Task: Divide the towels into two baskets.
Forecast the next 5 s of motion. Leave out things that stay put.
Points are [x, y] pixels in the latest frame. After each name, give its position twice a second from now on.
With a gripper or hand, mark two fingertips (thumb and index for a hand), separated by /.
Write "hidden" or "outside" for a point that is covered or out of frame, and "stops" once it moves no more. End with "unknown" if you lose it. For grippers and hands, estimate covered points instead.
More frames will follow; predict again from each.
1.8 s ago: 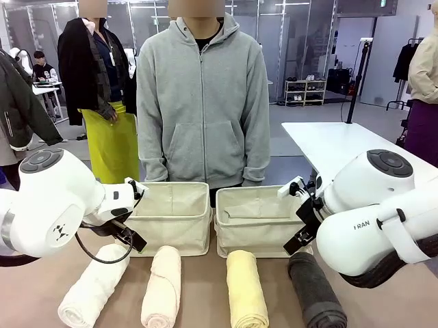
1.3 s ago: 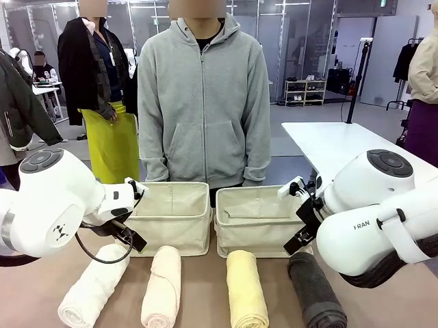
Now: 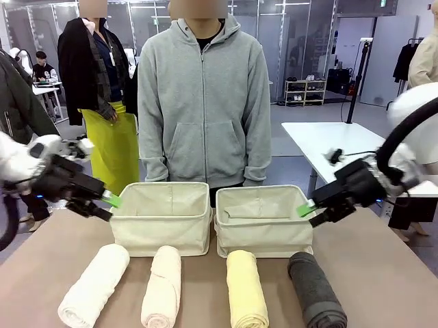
hand on the right: outside outside outside outside [251, 176]/[264, 195] [250, 175]/[262, 195] [247, 174]/[259, 194] [243, 175]/[255, 193] stops
robot's left gripper: [121, 207]/[113, 218] [44, 195]/[45, 218] outside outside stops
robot's right gripper: [310, 225]/[298, 214] [377, 223]/[378, 199] outside outside outside outside [361, 214]/[345, 197] [337, 240]/[311, 235] [332, 270]/[303, 267] [324, 285]/[295, 285] [314, 289]/[297, 289]

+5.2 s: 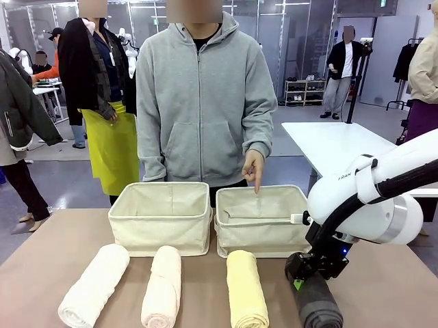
dark gray rolled towel: [314, 294] [320, 283] [320, 244] [313, 237] [295, 214] [274, 189] [264, 187] [262, 201] [256, 212] [253, 217] [253, 218]
robot's right gripper: [311, 289]/[299, 289] [316, 278]/[303, 280] [309, 232]/[301, 241] [297, 228]/[298, 241] [293, 221]/[293, 234] [263, 180]/[267, 191] [254, 188]/[258, 197] [252, 198]/[258, 210] [250, 196]/[258, 213] stops

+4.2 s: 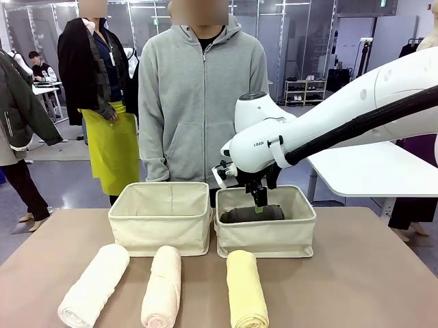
hand on the left: outside outside outside outside outside outside outside [178, 163]/[170, 174] [179, 169]/[170, 183] [177, 174]/[167, 190] [170, 174]/[162, 191]
robot's left gripper: outside outside outside outside outside outside outside outside outside outside [39, 225]/[23, 238]
robot's right gripper: [249, 194]/[258, 211] [249, 194]/[258, 212] [249, 194]/[258, 212] [263, 185]/[270, 203] [297, 201]/[300, 213] [370, 230]/[380, 224] outside outside stops

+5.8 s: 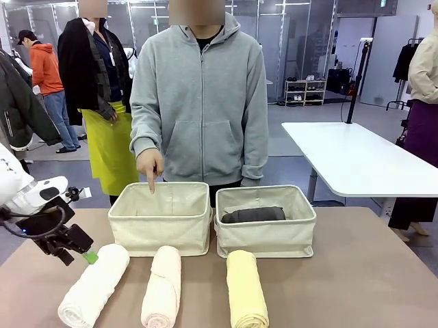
white rolled towel: [94, 286] [95, 287] [103, 289] [100, 290] [100, 261] [60, 243] [71, 229] [90, 217] [134, 195] [155, 190] [165, 200]
hand on the left: [159, 175]/[153, 193] [160, 175]/[153, 193] [162, 175]/[155, 193] [162, 175]/[156, 193] [162, 175]/[155, 193] [161, 175]/[154, 193] [162, 175]/[156, 194] [164, 175]/[158, 194] [168, 174]/[162, 193] [172, 174]/[166, 192] [171, 178]/[166, 192]
robot's left gripper: [94, 262]/[72, 262] [107, 270]/[82, 273] [120, 285]/[100, 289] [116, 289]/[109, 290] [120, 259]/[111, 260] [82, 248]/[79, 243] [90, 233]/[90, 227] [100, 217]/[102, 208] [147, 206]/[152, 198] [161, 199]/[165, 191] [163, 200]/[168, 188]

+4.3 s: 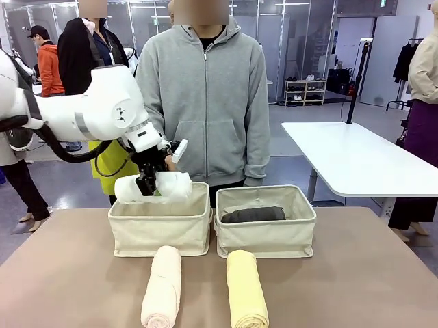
white rolled towel: [153, 188] [158, 192] [174, 213] stops
hand on the right: outside outside outside outside outside outside outside outside [246, 189]/[250, 197] [252, 182]/[260, 197] [257, 176]/[267, 196]
robot's left gripper: [159, 198]/[163, 190] [160, 202]/[167, 187] [163, 200]/[171, 182] [164, 201]/[172, 183] [164, 201]/[172, 183] [158, 181]/[162, 165] [75, 166]/[86, 165] outside/[5, 228] outside stops

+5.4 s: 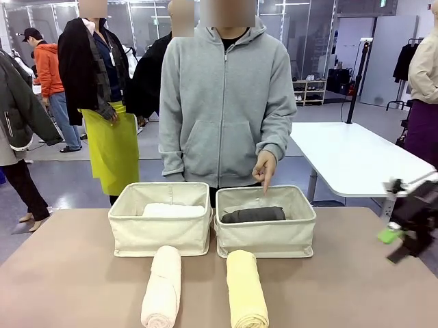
yellow rolled towel: [247, 292] [247, 292] [247, 292] [247, 292] [245, 294] [244, 296] [246, 295] [282, 267] [318, 238] [330, 220] [314, 208]
hand on the right: [254, 174]/[265, 194] [248, 176]/[259, 195] [245, 177]/[257, 196] stops
robot's right gripper: [394, 262]/[385, 242] [332, 258]/[311, 240] [287, 270]/[261, 256] [267, 276]/[239, 266] [261, 282]/[232, 278] [250, 294]/[228, 293] [245, 294]/[233, 294] [274, 282]/[264, 286] [303, 240]/[303, 250] [317, 232]/[322, 241] [302, 217]/[307, 226]

